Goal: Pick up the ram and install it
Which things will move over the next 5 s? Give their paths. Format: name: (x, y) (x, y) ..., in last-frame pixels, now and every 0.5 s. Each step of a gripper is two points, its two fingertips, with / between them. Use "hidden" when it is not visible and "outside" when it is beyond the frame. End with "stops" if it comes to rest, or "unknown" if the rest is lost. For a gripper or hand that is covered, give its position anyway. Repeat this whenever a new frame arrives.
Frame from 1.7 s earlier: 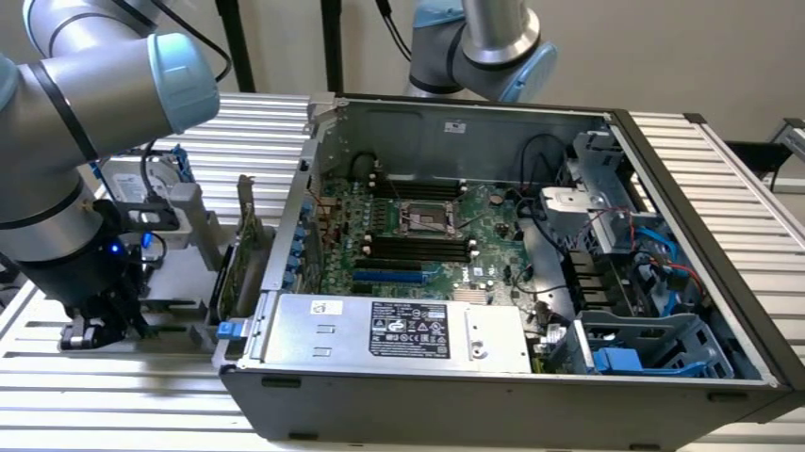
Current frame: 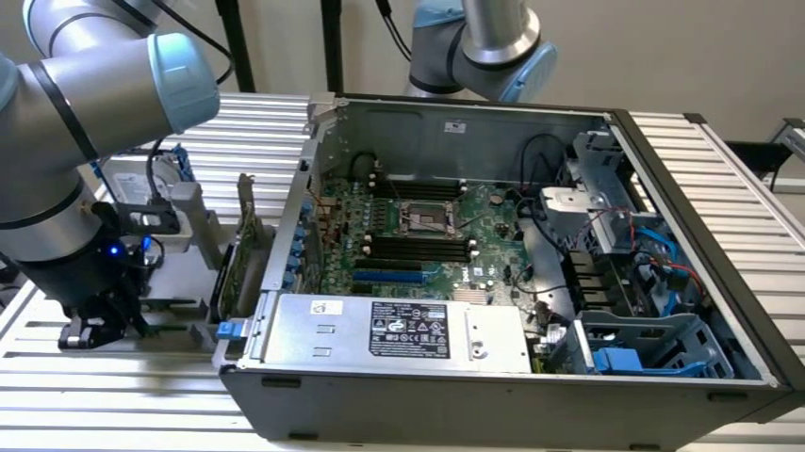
green RAM stick: (131, 328) (129, 326) (128, 325) (125, 321) (120, 313) (115, 305) (111, 298) (113, 285) (117, 272) (126, 260) (136, 247)
gripper: (136, 331)/(134, 334) (136, 331)/(134, 334) (135, 331)/(134, 334) (131, 325)/(130, 328) (124, 315)/(122, 318) (119, 304)/(117, 307) (122, 294)/(120, 297) (123, 283)/(122, 286) (126, 271)/(125, 274) (132, 259)/(131, 262) (144, 246)/(142, 249)

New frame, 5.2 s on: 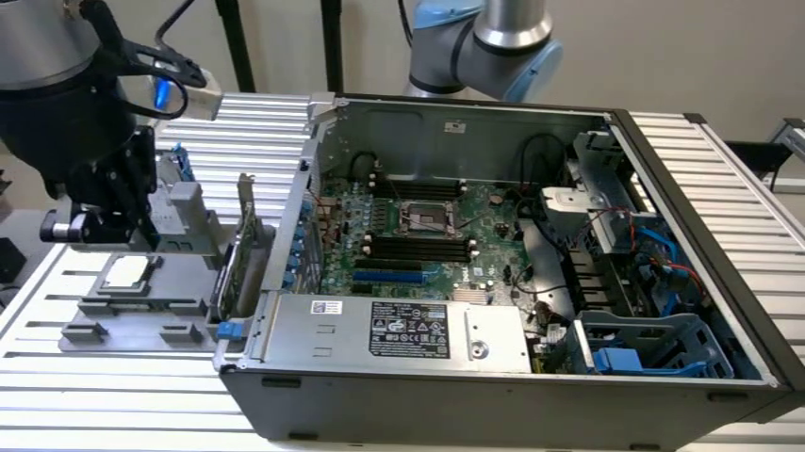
green RAM stick: (142, 242) (153, 234) (165, 222) (179, 207) (204, 206) (229, 204) (255, 201) (277, 196) (295, 191) (311, 183) (328, 176)
gripper: (148, 241)/(147, 244) (161, 228)/(159, 231) (174, 215)/(173, 218) (192, 204)/(191, 207) (217, 202)/(216, 205) (244, 201)/(243, 204) (269, 199)/(269, 202) (289, 195)/(289, 198) (306, 190)/(306, 193) (321, 182)/(320, 184) (336, 174)/(336, 177)

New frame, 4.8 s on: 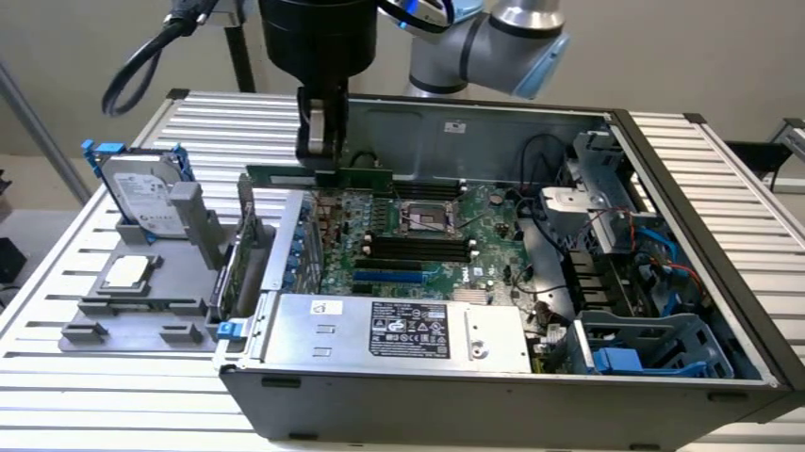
green RAM stick: (320, 178) (340, 174) (363, 171) (385, 169) (400, 169) (408, 168) (411, 168) (414, 167) stops
gripper: (330, 177)/(330, 180) (348, 172)/(348, 175) (371, 170)/(371, 173) (394, 169)/(394, 172) (410, 168)/(410, 170) (416, 169)/(416, 171) (422, 168)/(422, 170) stops

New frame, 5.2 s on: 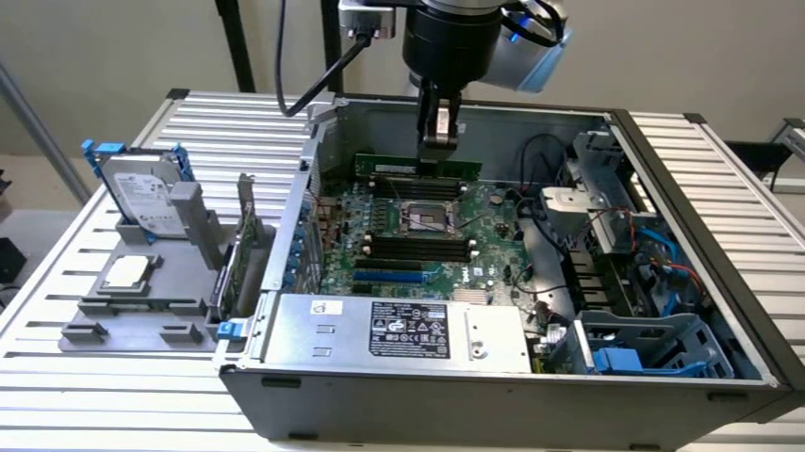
green RAM stick: (418, 167) (418, 170) (418, 175) (418, 181) (418, 186) (418, 191) (421, 196) (422, 200) (423, 204) (424, 209) (424, 213)
gripper: (424, 167)/(424, 169) (424, 167)/(425, 170) (424, 174)/(424, 176) (423, 180)/(423, 182) (422, 186)/(423, 188) (424, 191)/(424, 193) (427, 196)/(427, 198) (428, 200)/(428, 202) (427, 203)/(427, 206) (426, 208)/(427, 210) (428, 214)/(428, 216)

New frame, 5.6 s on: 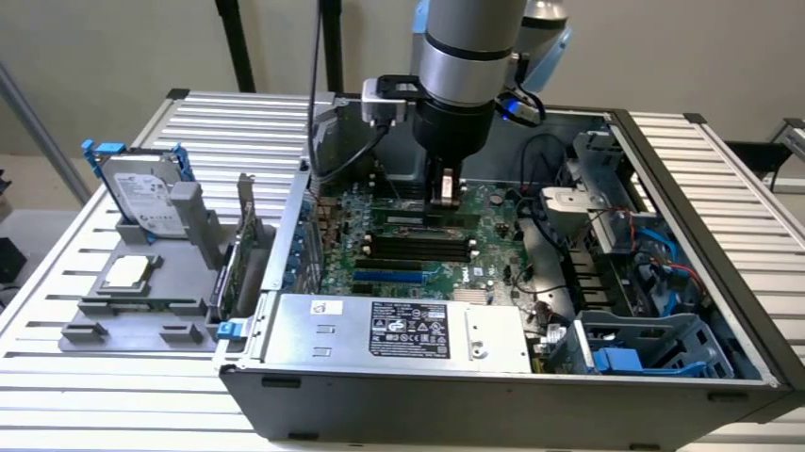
green RAM stick: (425, 218) (426, 226) (425, 231) (423, 236) (422, 239) stops
gripper: (430, 220)/(431, 222) (432, 225)/(432, 227) (431, 230)/(431, 232) (430, 234)/(430, 237) (429, 238)/(429, 240) stops

